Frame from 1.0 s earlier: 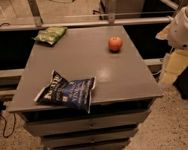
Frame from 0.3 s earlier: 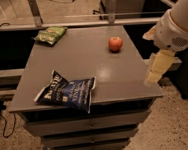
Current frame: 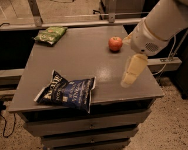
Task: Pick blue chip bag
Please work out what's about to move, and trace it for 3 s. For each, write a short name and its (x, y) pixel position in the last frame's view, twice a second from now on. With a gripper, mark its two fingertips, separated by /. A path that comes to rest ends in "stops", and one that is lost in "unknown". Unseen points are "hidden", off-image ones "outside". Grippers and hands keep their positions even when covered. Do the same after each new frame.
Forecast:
blue chip bag: (67, 92) (67, 92) (66, 92) (66, 92) (65, 92) (67, 82) (70, 73)
robot gripper: (125, 85)/(123, 41) (98, 90)/(100, 49) (83, 93)/(87, 60) (75, 96)/(78, 71) (66, 99)/(70, 83) (70, 87)/(74, 74) (73, 74)/(78, 65)

